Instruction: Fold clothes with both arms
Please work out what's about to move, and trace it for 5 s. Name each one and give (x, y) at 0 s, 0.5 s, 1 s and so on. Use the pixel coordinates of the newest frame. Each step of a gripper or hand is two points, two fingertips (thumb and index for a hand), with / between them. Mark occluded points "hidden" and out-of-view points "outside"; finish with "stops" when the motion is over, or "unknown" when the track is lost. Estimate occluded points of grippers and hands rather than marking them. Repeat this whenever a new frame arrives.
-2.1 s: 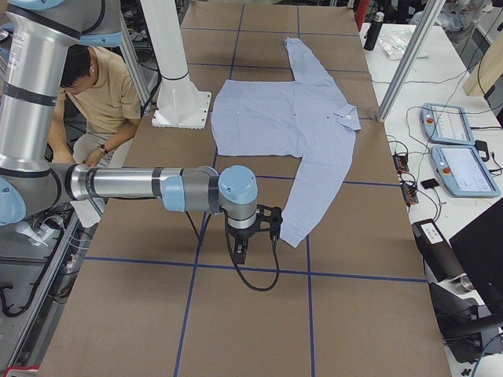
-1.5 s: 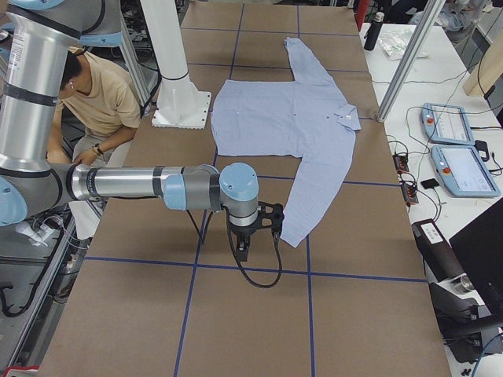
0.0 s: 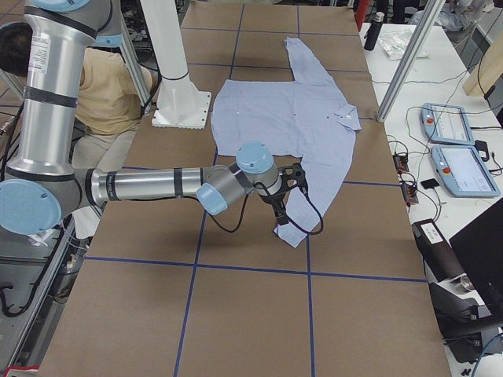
robot's right gripper: (279, 197)/(286, 221) (287, 204)/(292, 228) (283, 209)/(287, 232) (273, 218)/(278, 238) (272, 223)/(278, 239) (272, 224)/(279, 238) (275, 225)/(281, 237) (280, 229)/(282, 234) (286, 231)/(286, 231) (289, 224)/(290, 229) (286, 224)/(288, 239)

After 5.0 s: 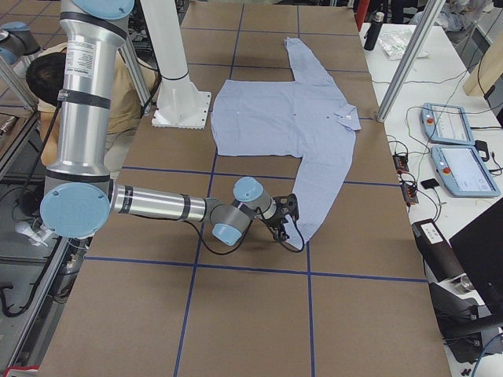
light blue long-sleeved shirt: (296, 130) (296, 130) (296, 130) (296, 130) (296, 130) (296, 130) (296, 130) (296, 129) (295, 127) (291, 121) (288, 115)
robot's right gripper: (286, 223)/(288, 238) (285, 231)/(286, 239) (283, 231)/(287, 239) (283, 229)/(287, 237) (281, 228)/(287, 239) (281, 231)/(286, 241) (283, 234)/(284, 237) (284, 234)/(284, 234) (298, 196)/(299, 196) (320, 129)/(320, 129) (324, 87)/(324, 88)

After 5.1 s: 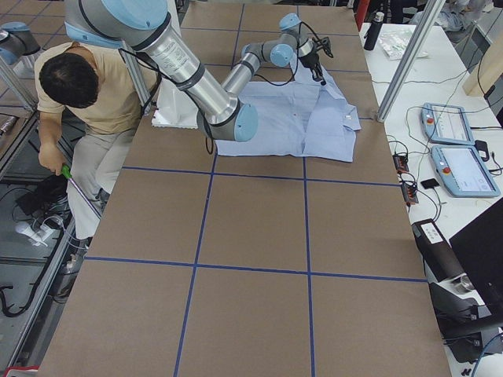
robot's left gripper: outside outside outside outside outside/(297, 3) (303, 16)/(300, 24) (295, 30)/(292, 37) (289, 38)/(286, 45) (288, 42)/(286, 46) (288, 44)/(288, 45) (292, 45)/(292, 46)
robot's right gripper: (324, 84)/(324, 84) (316, 75)/(316, 75) (316, 60)/(313, 68) (320, 85)/(320, 97) (305, 121)/(311, 136) (289, 152)/(297, 170) (284, 160)/(292, 179) stops

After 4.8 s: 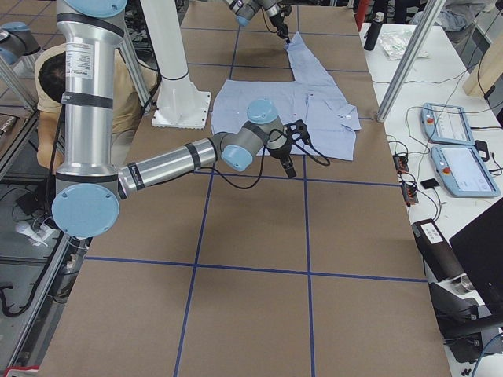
robot's left gripper: (289, 45)/(289, 45) (302, 48)/(302, 48) (316, 60)/(316, 61) (325, 79)/(326, 79) (321, 92)/(321, 92) (314, 105)/(314, 105) (308, 107)/(309, 114) (299, 90)/(298, 98) (279, 58)/(276, 63) (260, 60)/(258, 66) (234, 72)/(233, 80)
robot's right gripper: (286, 157)/(294, 176) (286, 158)/(294, 176) (286, 159)/(294, 177) (287, 159)/(295, 177) (287, 158)/(295, 177) (287, 158)/(295, 177) (287, 159)/(295, 178) (288, 147)/(292, 168) (267, 131)/(267, 151) (239, 126)/(235, 142) (230, 124)/(227, 140)

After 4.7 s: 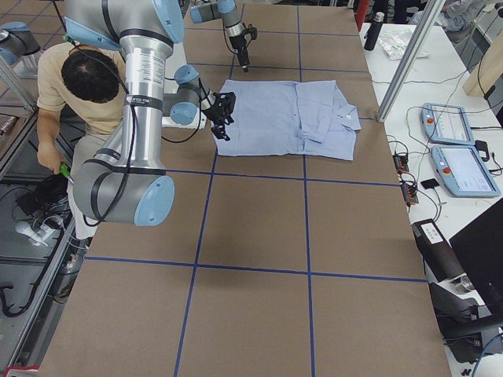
green-handled reacher stick: (82, 194) (82, 194) (82, 194) (83, 198) (84, 203) (82, 207) (80, 209) (79, 211) (81, 212) (84, 214) (79, 215)
hand on the left: (63, 166)/(57, 174) (63, 166)/(56, 174) (62, 166)/(56, 174) (65, 170)/(60, 179) (66, 176)/(60, 185) (64, 179)/(59, 188) (63, 180)/(57, 188) (62, 180)/(55, 188) (65, 181)/(59, 190) (68, 183)/(62, 191) (63, 185)/(56, 193)
robot's left gripper: (249, 66)/(247, 73) (231, 73)/(230, 82) (230, 78)/(229, 84) (228, 79)/(227, 85) (227, 80)/(227, 85) stops
robot's right gripper: (233, 124)/(229, 140) (230, 125)/(227, 141) (230, 124)/(227, 140) (230, 124)/(227, 140) (230, 124)/(227, 140) (230, 124)/(227, 140) (231, 126)/(228, 142) (232, 137)/(229, 153) (229, 146)/(226, 160) (223, 147)/(221, 156) (220, 148)/(218, 157)

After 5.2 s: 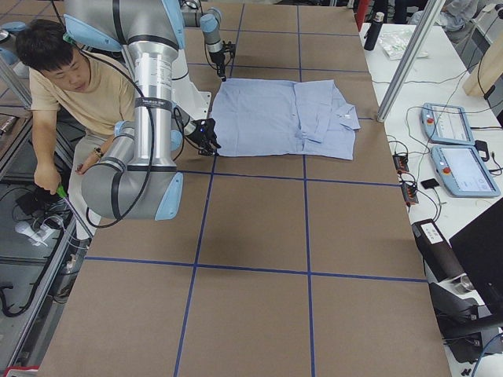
light blue long-sleeved shirt: (283, 118) (283, 118) (283, 118) (281, 116) (275, 111) (269, 105) (273, 107) (281, 111) (288, 116) stops
green-handled reacher stick: (77, 215) hidden hidden hidden hidden hidden hidden hidden (90, 172) (91, 170) (92, 166)
hand on the left: (60, 185)/(53, 194) (72, 175)/(66, 183) (84, 165)/(78, 172) (94, 157)/(88, 163) (94, 156)/(89, 161) (95, 154)/(89, 160) (88, 150)/(82, 155) (78, 144)/(73, 149) (68, 139)/(63, 144) (69, 139)/(65, 145) (75, 141)/(72, 148)
hand on the right: (78, 167)/(79, 174) (80, 167)/(81, 174) (83, 167)/(83, 174) (85, 167)/(84, 174) outside outside outside outside (77, 158)/(80, 167) (78, 152)/(79, 161) (79, 145)/(76, 154)
robot's left gripper: (225, 82)/(224, 82) (224, 82)/(224, 82) (225, 82)/(225, 82) (224, 82)/(224, 82) (221, 67)/(221, 67) (218, 36)/(218, 36) (252, 42)/(252, 42) (288, 62)/(288, 62) (301, 70)/(301, 70) (307, 72)/(307, 72) (311, 65)/(307, 71)
robot's right gripper: (220, 148)/(218, 156) (221, 150)/(219, 156) (221, 153)/(220, 157) (224, 150)/(224, 151) (226, 120)/(226, 121) (214, 97)/(214, 97) (246, 102)/(246, 102) (289, 121)/(289, 122) (318, 128)/(318, 129) (325, 141)/(325, 142) (321, 139)/(321, 152)

